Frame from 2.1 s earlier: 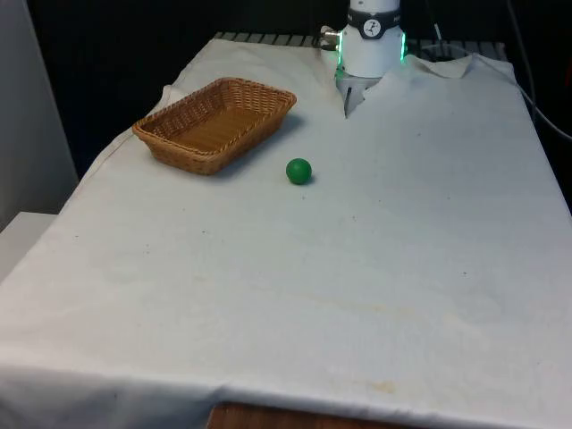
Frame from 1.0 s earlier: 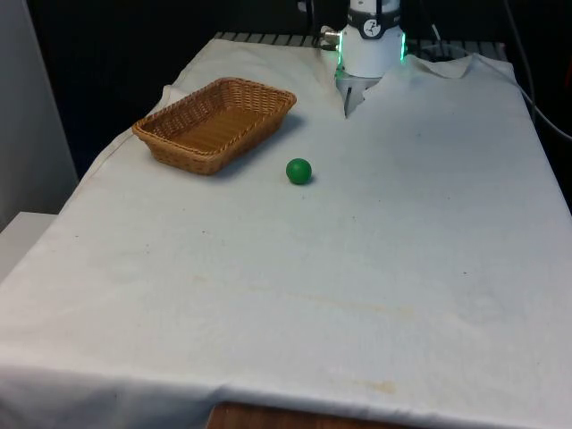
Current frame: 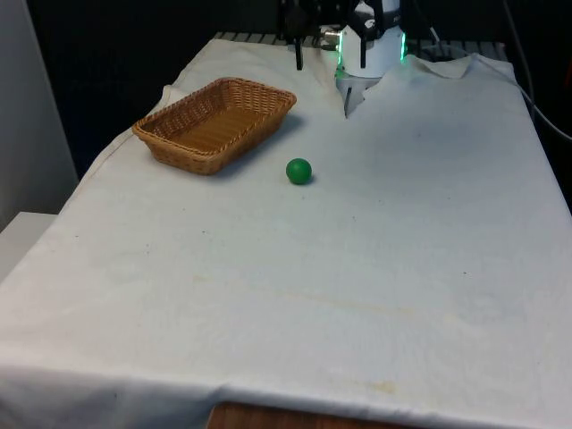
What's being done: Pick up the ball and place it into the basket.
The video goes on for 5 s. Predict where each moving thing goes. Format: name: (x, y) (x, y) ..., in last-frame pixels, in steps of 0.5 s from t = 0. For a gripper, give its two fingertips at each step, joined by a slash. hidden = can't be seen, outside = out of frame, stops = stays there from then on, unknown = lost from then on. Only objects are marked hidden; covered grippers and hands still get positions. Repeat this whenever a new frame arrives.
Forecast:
green ball: (299, 171) (299, 171) (299, 171) (299, 171) (299, 171) (299, 171) (299, 171) (301, 171) (305, 171) (303, 166) (290, 144)
black two-finger gripper: (299, 69)/(363, 67) (298, 91)/(359, 90) (293, 109)/(352, 109) (286, 127)/(344, 127) (280, 144)/(336, 145) (279, 154)/(334, 155) (280, 162)/(334, 164) (283, 170)/(330, 171) (290, 175)/(322, 176) (288, 169)/(318, 171) (275, 148)/(305, 149)

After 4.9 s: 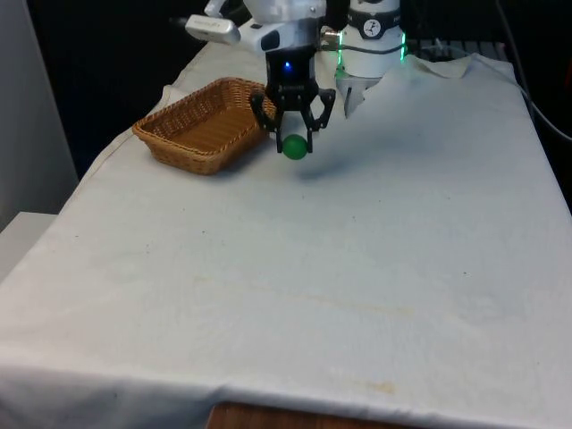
green ball: (295, 147) (271, 134) (247, 121) (223, 110) (207, 103) (206, 111) (206, 129) (199, 131) (198, 131) (208, 134) (215, 136)
black two-finger gripper: (280, 151)/(310, 152) (256, 138)/(286, 139) (232, 124)/(262, 126) (208, 113)/(238, 116) (193, 106)/(222, 109) (192, 111)/(221, 115) (191, 118)/(227, 122) (186, 115)/(232, 121) (191, 110)/(240, 114) (208, 105)/(259, 106) (228, 98)/(282, 99)

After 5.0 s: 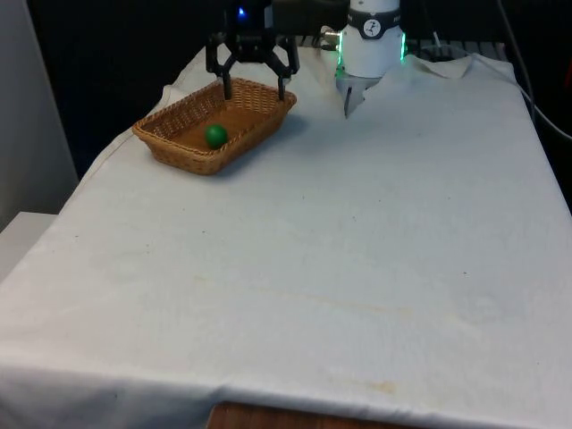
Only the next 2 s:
black two-finger gripper: (228, 98)/(282, 99) (252, 97)/(307, 99) (276, 96)/(333, 98) (290, 95)/(349, 98) (295, 94)/(354, 98)

